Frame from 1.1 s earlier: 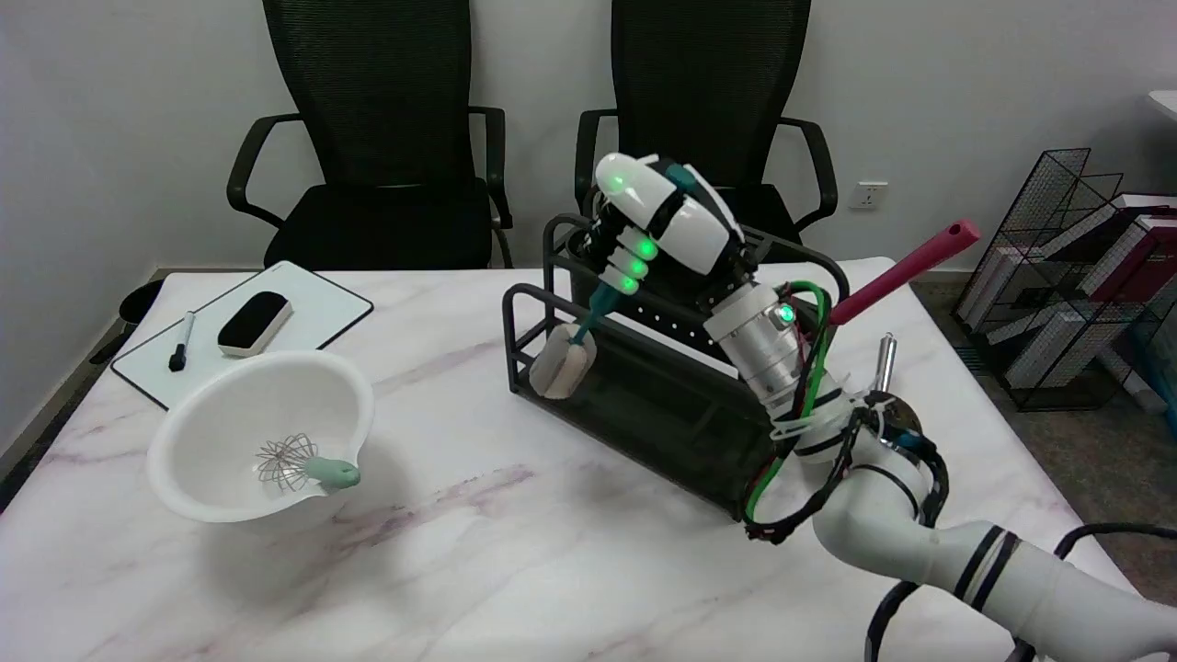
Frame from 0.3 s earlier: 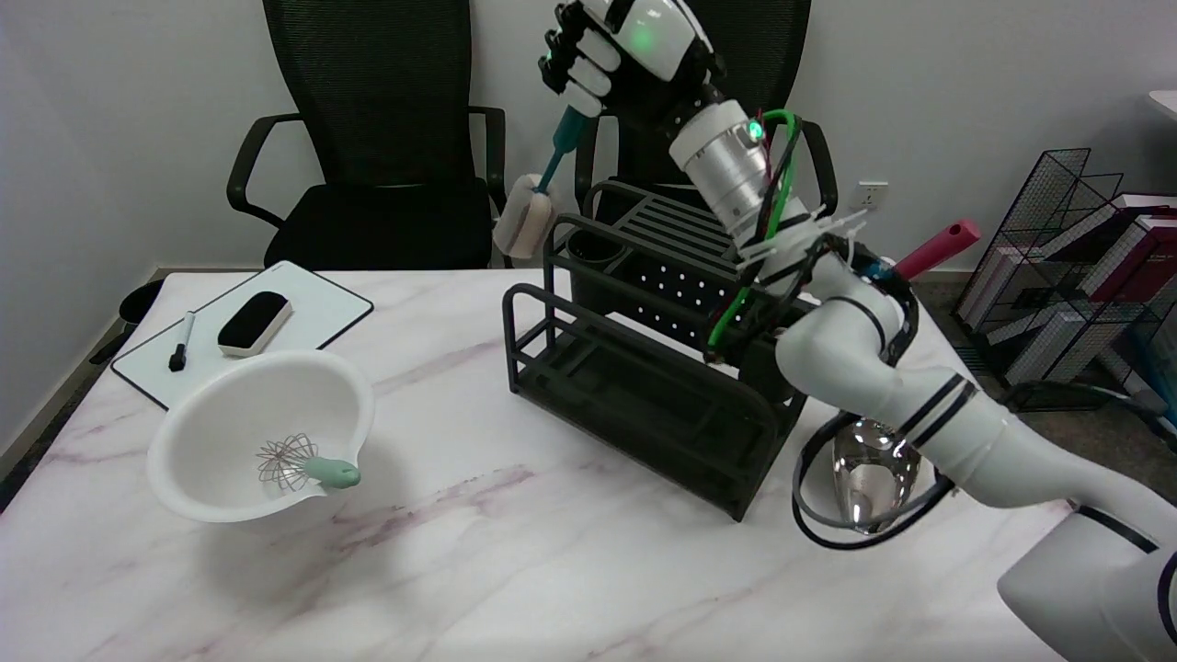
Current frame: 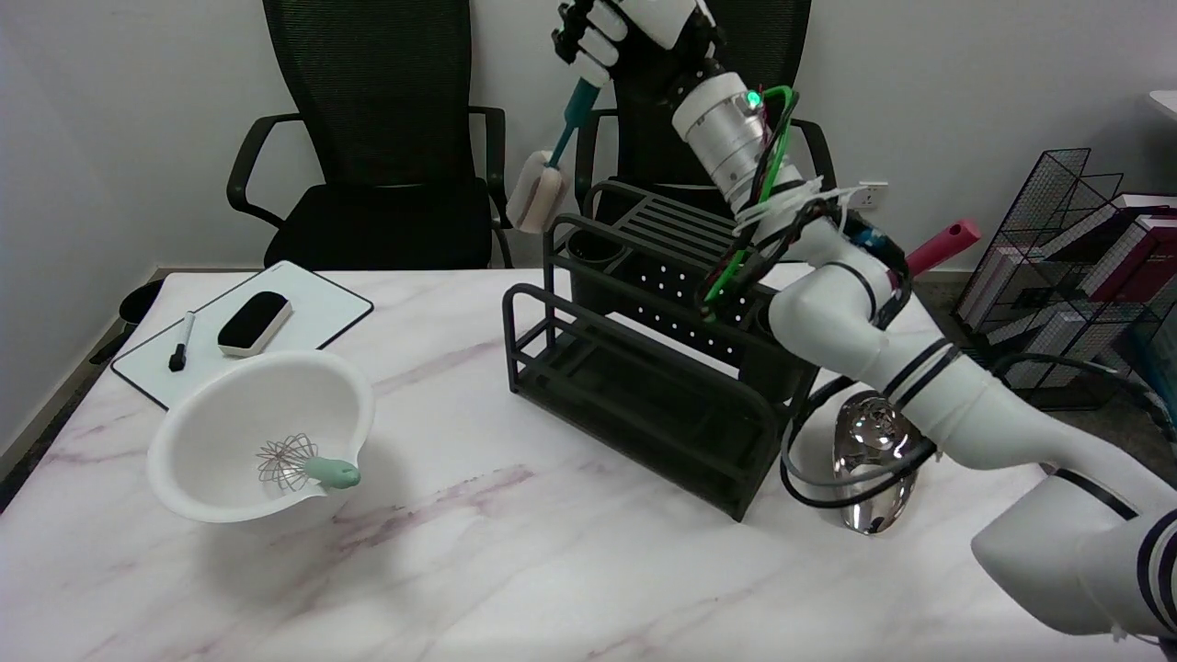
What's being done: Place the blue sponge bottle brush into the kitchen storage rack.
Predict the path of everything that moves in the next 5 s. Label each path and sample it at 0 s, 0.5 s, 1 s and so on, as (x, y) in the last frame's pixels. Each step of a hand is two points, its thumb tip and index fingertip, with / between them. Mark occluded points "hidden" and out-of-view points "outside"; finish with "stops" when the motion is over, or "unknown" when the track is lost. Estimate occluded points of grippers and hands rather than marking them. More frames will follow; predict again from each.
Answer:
blue sponge bottle brush: (581, 105) (620, 66) (633, 99) (619, 120) (605, 142) (599, 152) (593, 160) (603, 160) (609, 169) (606, 175) (610, 210)
five-fingered robot hand: outside outside outside outside (555, 20)/(577, 62) (544, 34)/(567, 77) (537, 44)/(560, 86) (546, 46)/(568, 86) (557, 54)/(579, 94) (559, 63)/(558, 102) (574, 88)/(565, 37)

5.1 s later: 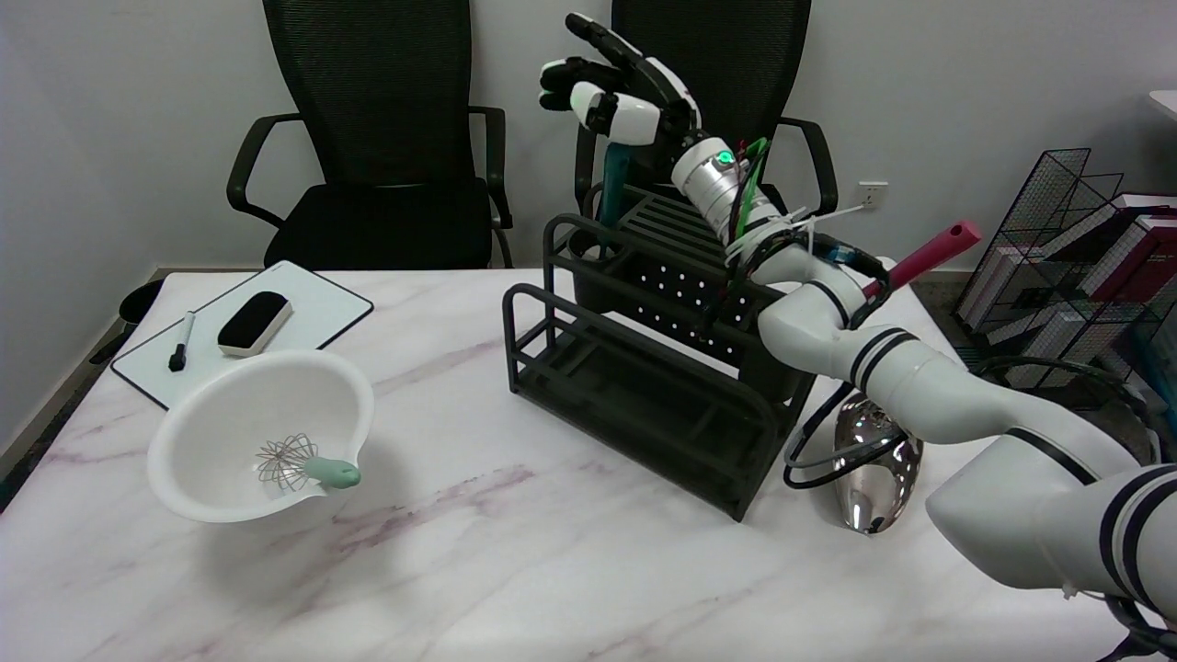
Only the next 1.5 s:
blue sponge bottle brush: (611, 219) (605, 245) stops
five-fingered robot hand: (577, 94)/(568, 20) (627, 50)/(647, 0) (671, 96)/(674, 60) (706, 132)/(695, 109)

